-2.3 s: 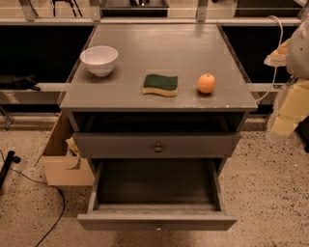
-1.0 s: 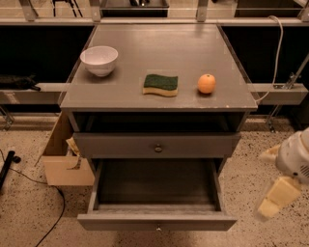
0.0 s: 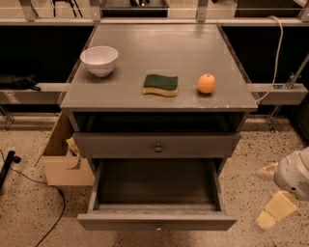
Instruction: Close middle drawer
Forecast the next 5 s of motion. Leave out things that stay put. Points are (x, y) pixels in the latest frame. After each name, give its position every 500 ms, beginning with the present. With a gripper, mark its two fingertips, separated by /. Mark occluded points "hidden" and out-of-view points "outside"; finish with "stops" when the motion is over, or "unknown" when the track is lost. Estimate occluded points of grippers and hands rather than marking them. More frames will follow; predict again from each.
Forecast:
robot gripper: (257, 174)/(258, 229) (243, 204)/(243, 242) (236, 233)/(234, 245) (235, 232)/(228, 245) (237, 235)/(220, 245) (237, 227)/(212, 245) (238, 224)/(208, 245) (229, 221)/(197, 245) (219, 216)/(185, 245) (217, 221)/(183, 245) (212, 219)/(178, 244)

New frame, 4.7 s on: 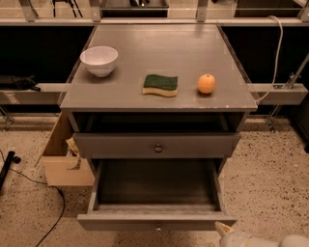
robot gripper: (216, 223)/(182, 245) (211, 217)/(176, 243) (207, 215)/(174, 240) (201, 217)/(176, 237) (193, 222)/(182, 233) (187, 225)/(186, 229) (188, 224)/(186, 228) (186, 228)/(184, 231) (184, 231)/(182, 234) (177, 237)/(175, 240) (171, 241)/(169, 244)

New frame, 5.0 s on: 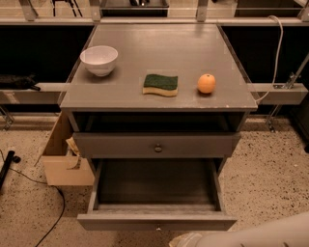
gray drawer with metal knob: (157, 194) (157, 194) (157, 194) (157, 194) (157, 194) (157, 194) (157, 191) (157, 191) (157, 191) (157, 189) (157, 182)
robot gripper: (171, 241)/(169, 244) (171, 237)/(169, 241) (170, 230)/(168, 233) (171, 230)/(169, 233) (171, 230)/(169, 233) (180, 223)/(162, 239) (189, 215)/(152, 245) (183, 217)/(156, 242) (177, 220)/(164, 235) (176, 215)/(158, 241) (179, 204)/(152, 245)

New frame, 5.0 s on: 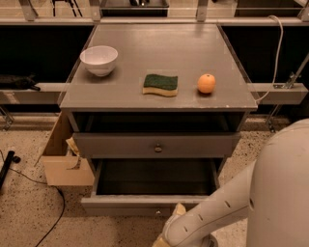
gray drawer with metal knob: (157, 182) (157, 181) (157, 181) (157, 179) (157, 175) (157, 172) (157, 171) (157, 167) (157, 164) stops
robot gripper: (179, 204)/(152, 245) (178, 206)/(153, 244) (171, 211)/(159, 230) (166, 209)/(161, 216) (163, 198)/(156, 210) (167, 194)/(156, 213) (168, 192)/(155, 215) (169, 187)/(152, 217) (171, 182)/(148, 220) (167, 186)/(152, 213) (163, 191)/(155, 207)

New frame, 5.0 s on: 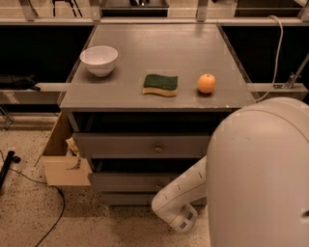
robot gripper: (163, 191)/(155, 207) (155, 192)/(151, 201) (149, 190)/(146, 194) (146, 190)/(143, 194) (145, 190)/(142, 195) (145, 190)/(142, 195) (145, 190)/(142, 195) (145, 190)/(142, 195) (145, 190)/(142, 195) (147, 188)/(144, 192) (148, 186)/(146, 190)

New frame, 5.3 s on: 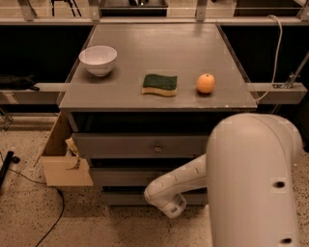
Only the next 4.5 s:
robot gripper: (150, 184)/(147, 188) (146, 180)/(144, 183) (146, 178)/(143, 183) (150, 176)/(137, 187) (157, 174)/(130, 194) (160, 174)/(128, 198) (161, 174)/(127, 197) (167, 173)/(133, 198) (174, 173)/(138, 198) (178, 172)/(142, 199)

